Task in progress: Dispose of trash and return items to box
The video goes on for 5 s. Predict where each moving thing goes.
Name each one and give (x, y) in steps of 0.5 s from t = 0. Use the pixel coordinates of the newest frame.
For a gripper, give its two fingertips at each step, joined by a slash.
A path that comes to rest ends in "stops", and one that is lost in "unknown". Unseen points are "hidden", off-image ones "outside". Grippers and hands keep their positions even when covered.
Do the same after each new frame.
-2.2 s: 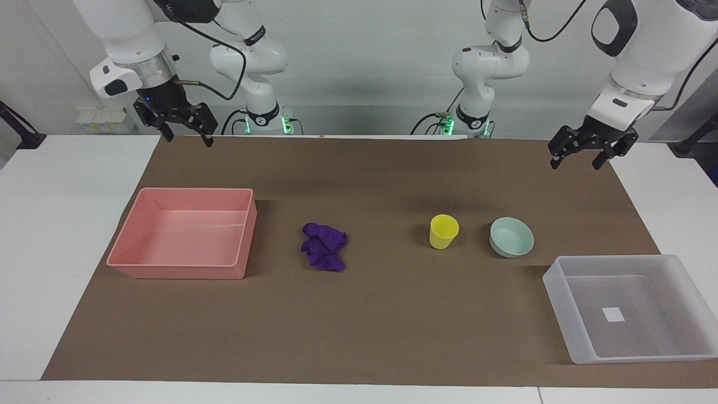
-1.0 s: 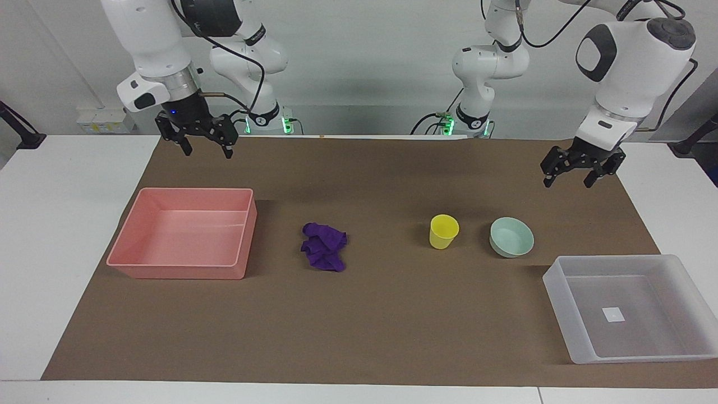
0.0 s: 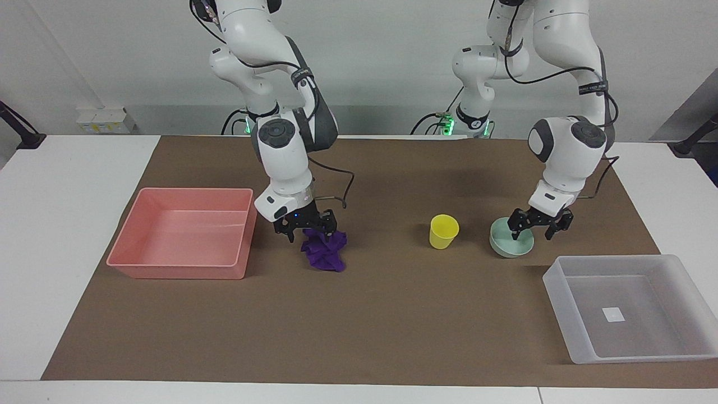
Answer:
crumpled purple cloth: (324, 246) (325, 247) (326, 247) (318, 235) (272, 217) (206, 224) (201, 236) stops
mint green bowl: (512, 237) (511, 238) (520, 234) (557, 238) (604, 273) (625, 308) (615, 314) stops
robot's left gripper: (515, 239)/(546, 239) (516, 243)/(534, 243) (533, 238)/(534, 238) (577, 233)/(578, 233) (628, 272)/(629, 272) (647, 309)/(648, 309) (637, 312)/(637, 312) (625, 312)/(644, 309) (599, 282)/(638, 281) (513, 239)/(550, 242) (465, 236)/(499, 242)
robot's right gripper: (294, 240)/(326, 240) (303, 249)/(333, 249) (313, 251)/(327, 252) (315, 237)/(320, 238) (264, 214)/(269, 215) (187, 225)/(192, 226) (192, 238)/(197, 239) (184, 238)/(205, 242) (185, 219)/(218, 223) (163, 165)/(200, 170) (147, 140)/(186, 146)

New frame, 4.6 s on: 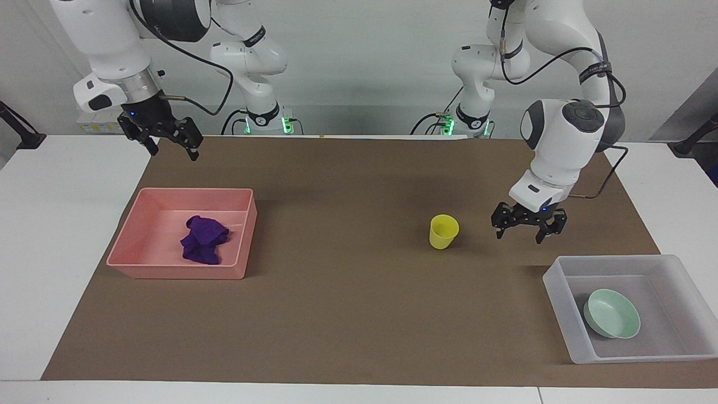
yellow cup: (443, 231) (443, 231) (443, 231) (475, 237) (539, 253) (611, 278) (617, 290) (613, 298) stops
robot's left gripper: (501, 238)/(537, 242) (456, 233)/(489, 240) (445, 239)/(462, 241) (471, 240)/(472, 240) (553, 256)/(554, 256) (626, 275)/(628, 274) (630, 292)/(631, 291) (620, 294)/(626, 292) (609, 294)/(641, 287) (576, 266)/(614, 266) (541, 209)/(580, 213)

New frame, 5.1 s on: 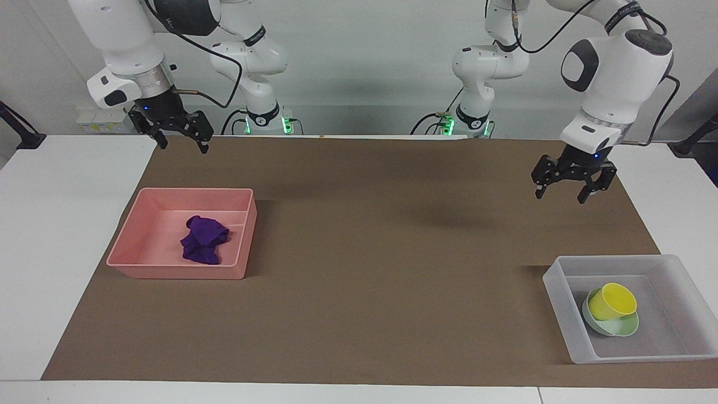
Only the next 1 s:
robot's left gripper: (541, 197)/(580, 201) (555, 171)/(597, 175) (553, 169)/(594, 172)

